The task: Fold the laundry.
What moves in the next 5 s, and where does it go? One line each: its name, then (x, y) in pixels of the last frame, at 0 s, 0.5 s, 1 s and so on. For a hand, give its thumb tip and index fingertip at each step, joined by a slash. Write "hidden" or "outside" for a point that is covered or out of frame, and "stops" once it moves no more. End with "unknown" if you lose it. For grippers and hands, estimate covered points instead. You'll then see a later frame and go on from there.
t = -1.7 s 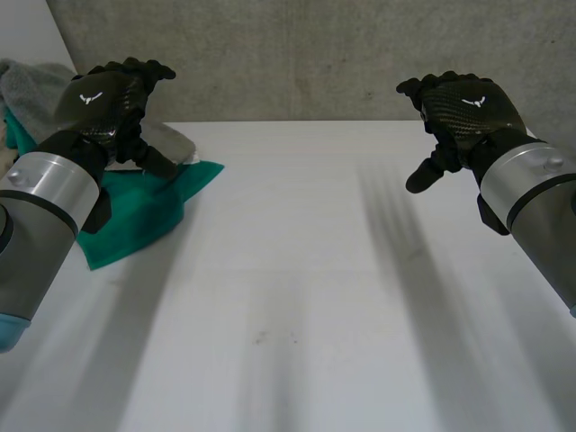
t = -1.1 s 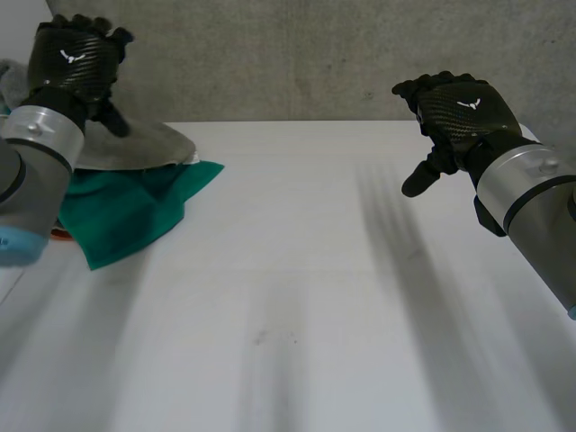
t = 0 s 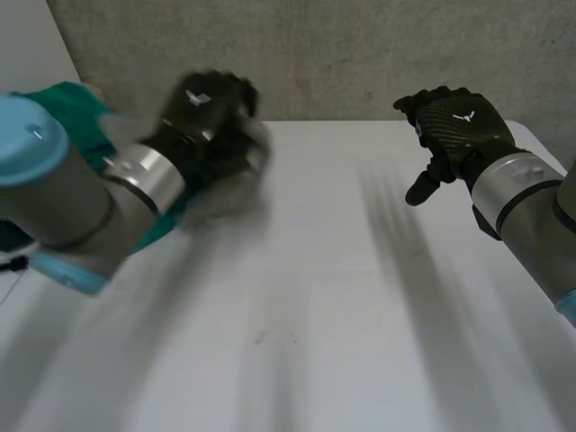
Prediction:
grey towel: (200, 169) (260, 226) (309, 271) (312, 266) (316, 261) (320, 257) (321, 256) (334, 248) (345, 249) (335, 283) (331, 283)
left robot hand: (250, 149)/(255, 97) (230, 216)/(253, 159) (213, 267)/(250, 206) (210, 251)/(241, 192) (206, 236)/(232, 177) (215, 242)/(236, 183) (260, 303)/(278, 245) (247, 262)/(264, 216) (217, 211)/(239, 158) (227, 256)/(255, 182) (219, 374)/(251, 306)
right robot hand: (409, 201)/(395, 105) (401, 282)/(371, 193) (395, 338)/(352, 255) (397, 292)/(359, 210) (398, 246)/(366, 165) (420, 227)/(390, 149) (481, 265)/(450, 210) (508, 231)/(481, 193) (536, 204)/(502, 165) (493, 198)/(468, 162) (498, 216)/(477, 184)

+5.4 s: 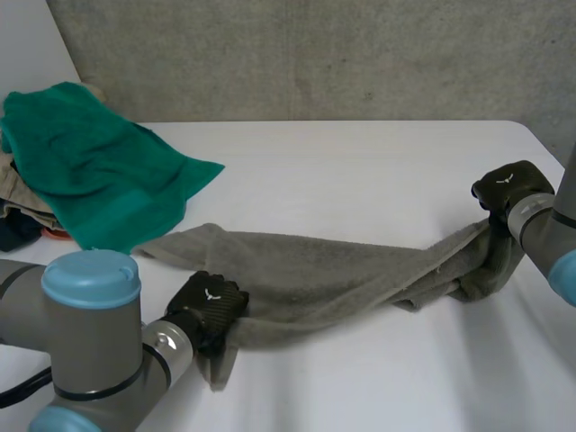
grey towel: (331, 283) (351, 243) (338, 176) (327, 142) (343, 243) (358, 264) (352, 255) (347, 245) (366, 252) (365, 257) (359, 261)
left robot hand: (214, 351)/(244, 308) (190, 225)/(207, 182) (173, 149)/(190, 107) (161, 164)/(181, 115) (174, 276)/(203, 236) (192, 261)/(219, 222) (198, 254)/(224, 199) (203, 247)/(229, 177) (201, 242)/(228, 167) (203, 244)/(230, 165) (207, 239)/(235, 157)
right robot hand: (495, 223)/(474, 191) (541, 194)/(510, 158) (519, 152)/(495, 113) (505, 162)/(482, 118) (529, 283)/(493, 246) (543, 274)/(511, 239) (537, 274)/(511, 239) (531, 274)/(511, 239) (533, 273)/(513, 238) (486, 271)/(464, 241) (431, 267)/(404, 229)

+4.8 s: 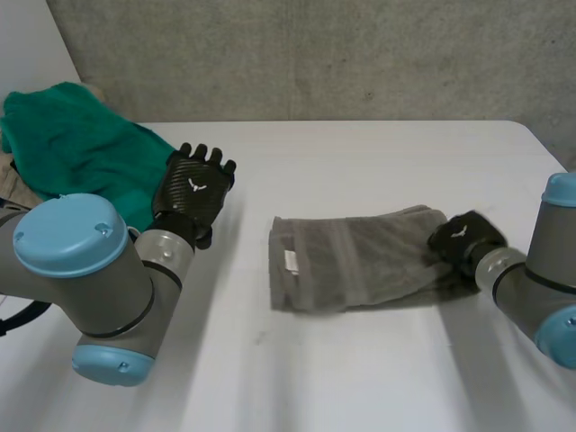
grey towel: (364, 260) (347, 264) (339, 266) (340, 265) (342, 261) (345, 257) (386, 242) (485, 209) (544, 190) stops
left robot hand: (203, 245)/(231, 165) (216, 227)/(243, 141) (290, 242)/(316, 155) (304, 292)/(320, 218) (289, 287)/(311, 208) (274, 281)/(301, 198) (267, 272)/(297, 187) (273, 258)/(301, 174) (273, 222)/(299, 133) (189, 170)/(210, 92) (84, 144)/(101, 98)
right robot hand: (455, 270)/(431, 243) (381, 262)/(345, 198) (384, 249)/(366, 168) (375, 279)/(357, 213) (376, 272)/(362, 216) (378, 265)/(367, 219) (379, 260)/(370, 221) outside outside outside (448, 261)/(412, 186)

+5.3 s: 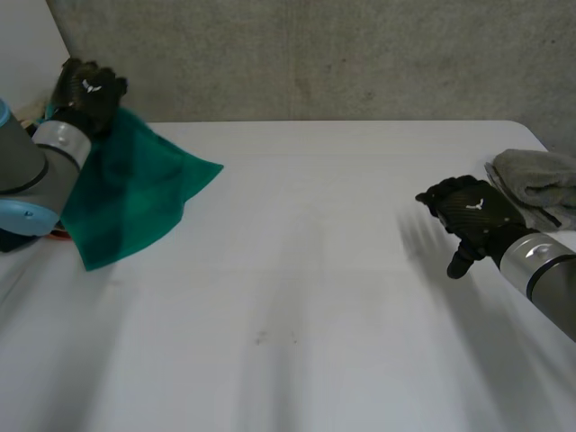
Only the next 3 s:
green towel: (121, 182) (294, 224) (326, 266) (330, 260) (340, 238) (315, 250) (319, 259)
left robot hand: (106, 131)/(124, 86) (289, 185)/(313, 120) (247, 251)/(279, 174) (232, 272)/(262, 216) (228, 217)/(254, 166) (191, 212)/(209, 157) (193, 231)/(210, 167)
right robot hand: (453, 274)/(418, 198) (481, 227)/(458, 140) (444, 274)/(415, 196) (396, 289)/(370, 231) (423, 207)/(387, 153) (406, 204)/(367, 129) (402, 280)/(381, 206)

